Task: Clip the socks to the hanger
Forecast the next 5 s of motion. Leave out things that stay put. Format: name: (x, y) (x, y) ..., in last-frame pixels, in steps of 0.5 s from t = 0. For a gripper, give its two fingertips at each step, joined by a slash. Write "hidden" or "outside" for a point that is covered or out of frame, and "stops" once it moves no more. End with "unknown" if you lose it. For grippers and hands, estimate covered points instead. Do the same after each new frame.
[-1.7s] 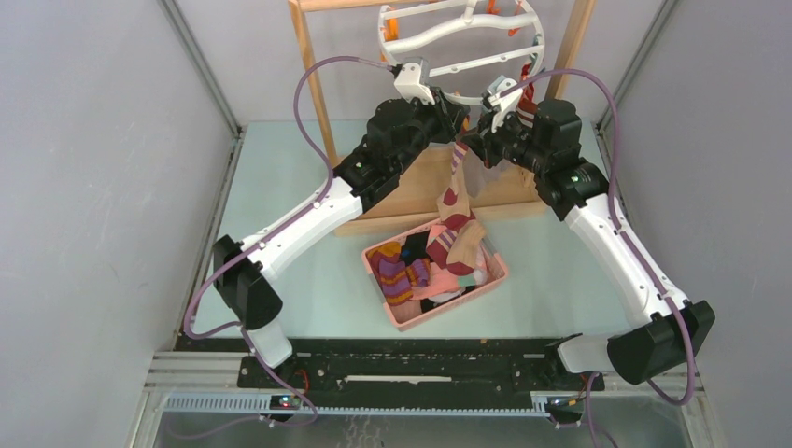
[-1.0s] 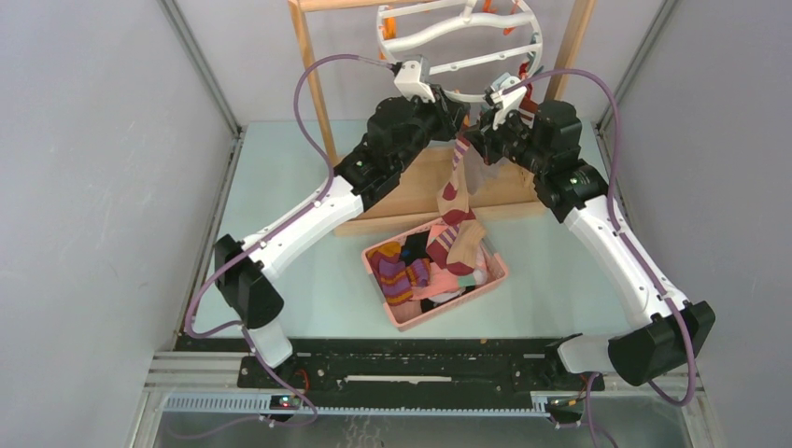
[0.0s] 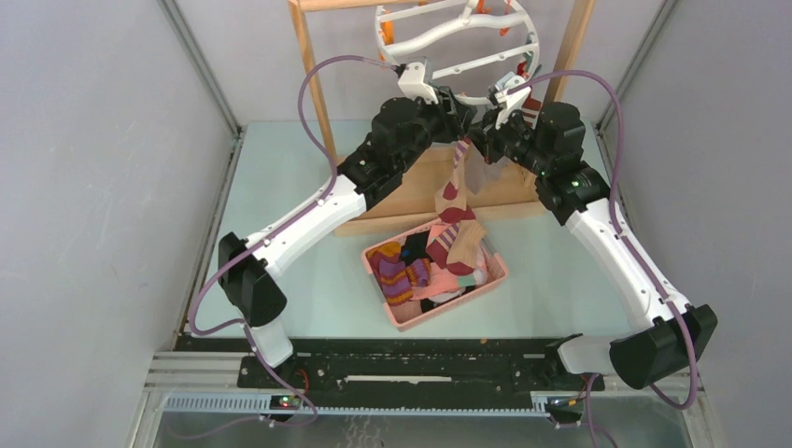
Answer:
tan and maroon striped sock: (454, 191) (454, 189) (457, 187) (456, 185) (454, 183) (453, 181) (452, 179) (452, 177) stops
tan and maroon striped sock: (457, 248) (457, 248) (457, 248) (457, 248) (457, 248) (457, 248) (457, 248) (456, 248) (455, 244) (447, 237) (434, 226)
robot's left gripper: (457, 107)/(475, 108) (442, 110)/(473, 109) (410, 144)/(441, 145) (357, 135)/(364, 133) (361, 129)/(345, 120) (365, 134)/(346, 124) (343, 175)/(356, 178) (349, 213)/(379, 224) (347, 211)/(377, 226) (374, 232)/(395, 251) (389, 222)/(410, 254)
robot's right gripper: (465, 129)/(465, 129) (465, 133)/(471, 128) (469, 165)/(493, 147) (477, 212)/(501, 195) (470, 223)/(494, 207) (467, 234)/(491, 219) (462, 245)/(484, 241) (465, 259)/(478, 260) (469, 248)/(469, 248) (473, 213)/(473, 213) (442, 199)/(442, 199)

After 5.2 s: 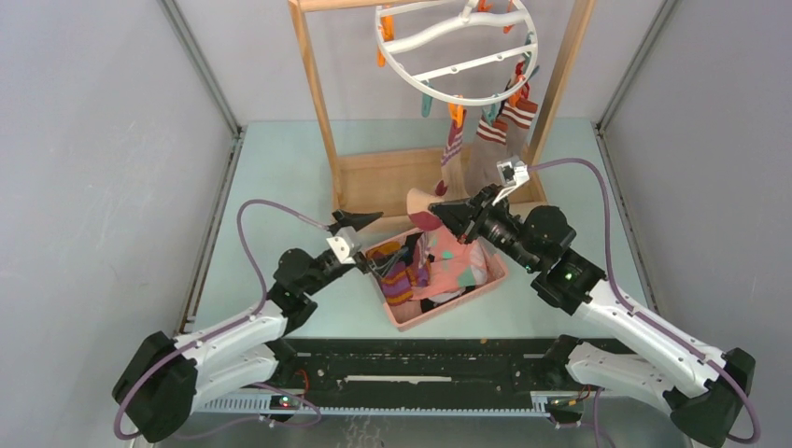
tan and maroon striped sock: (427, 220) (417, 229) (416, 234) (423, 235) (427, 238) (413, 249) (413, 232) (396, 245) (387, 245) (393, 233) (392, 242)
robot's left gripper: (385, 214)/(407, 246) (414, 233)/(423, 269) (430, 236)/(434, 260) (439, 254)/(439, 258) (422, 252)/(422, 252) (401, 257)/(401, 257) (392, 248)/(392, 248) (389, 233)/(389, 233) (384, 220)/(384, 220) stops
robot's right gripper: (432, 206)/(432, 206) (421, 218)/(421, 218) (421, 222)/(421, 222) (424, 221)/(424, 221) (434, 207)/(434, 207) (417, 196)/(433, 190) (436, 218)/(457, 196) (441, 230)/(463, 199) (435, 255)/(450, 214) (418, 258)/(426, 222) (405, 255)/(414, 221)

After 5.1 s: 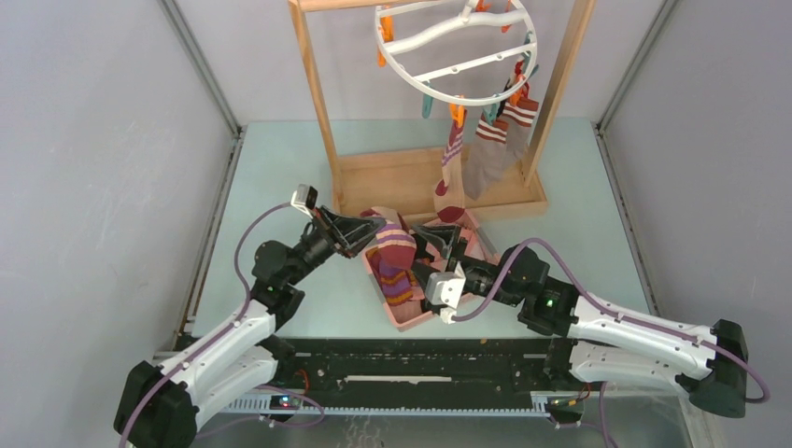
tan and maroon striped sock: (391, 236) (394, 249) (396, 254) (430, 239) (427, 247) (425, 248) (422, 250) stops
robot's left gripper: (384, 219)/(384, 219) (385, 219)/(385, 219) (388, 228)/(386, 223) (373, 239)/(383, 255) (384, 230)/(402, 267) (407, 227)/(420, 253) (414, 230)/(418, 237) (409, 231)/(409, 231) stops
robot's right gripper: (403, 260)/(410, 228) (404, 252)/(406, 242) (409, 245)/(409, 245) (443, 217)/(443, 217) (435, 228)/(435, 228) (432, 231)/(432, 231) (431, 233)/(431, 233) (428, 246)/(432, 234) (422, 258)/(428, 233) (423, 242)/(427, 228) (424, 234)/(424, 234)

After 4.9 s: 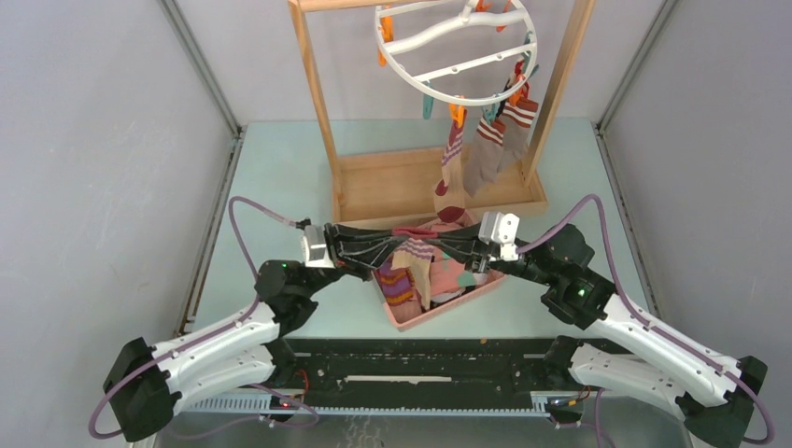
tan and maroon striped sock: (450, 174) (450, 174) (451, 173) (452, 173) (452, 173) (457, 171) (477, 161) (494, 158) stops
tan and maroon striped sock: (417, 257) (432, 236) (436, 218) (428, 199) (422, 180) (438, 166) (465, 159) (476, 163) stops
robot's left gripper: (406, 230)/(407, 232) (383, 199)/(400, 232) (383, 160)/(398, 188) (379, 128)/(387, 146) (376, 124)/(383, 142) (375, 125)/(384, 141) (389, 123)/(398, 140) (420, 120)/(431, 134) (437, 128)/(454, 141) (449, 111)/(467, 124) (461, 111)/(479, 123)
robot's right gripper: (423, 235)/(423, 235) (442, 213)/(442, 213) (451, 193)/(451, 193) (441, 170)/(441, 170) (432, 151)/(432, 151) (455, 141)/(455, 141) (487, 132)/(487, 132) (499, 129)/(499, 129) stops

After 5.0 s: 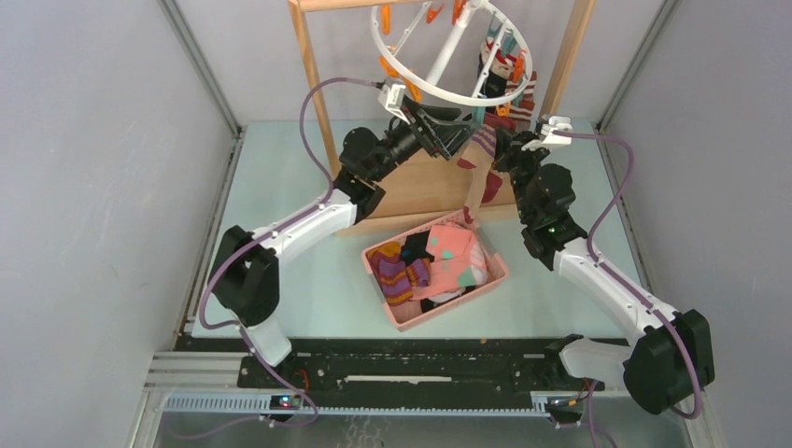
tan and maroon striped sock: (478, 163) (478, 163) (478, 163) (479, 166) (481, 171) (485, 176) (482, 183) (469, 178) (467, 174) stops
robot's left gripper: (461, 111)/(479, 123) (466, 107)/(484, 118) (473, 105)/(488, 113) (478, 103)/(487, 108) (483, 106)/(485, 107) stops
robot's right gripper: (502, 127)/(502, 127) (501, 127)/(501, 127) (502, 127)/(502, 127) (502, 127)/(502, 127) (506, 134)/(506, 134) (509, 149)/(509, 149) (498, 166)/(498, 166) (481, 158)/(481, 158) (481, 152)/(481, 152) (485, 148)/(485, 148) (486, 143)/(486, 143)

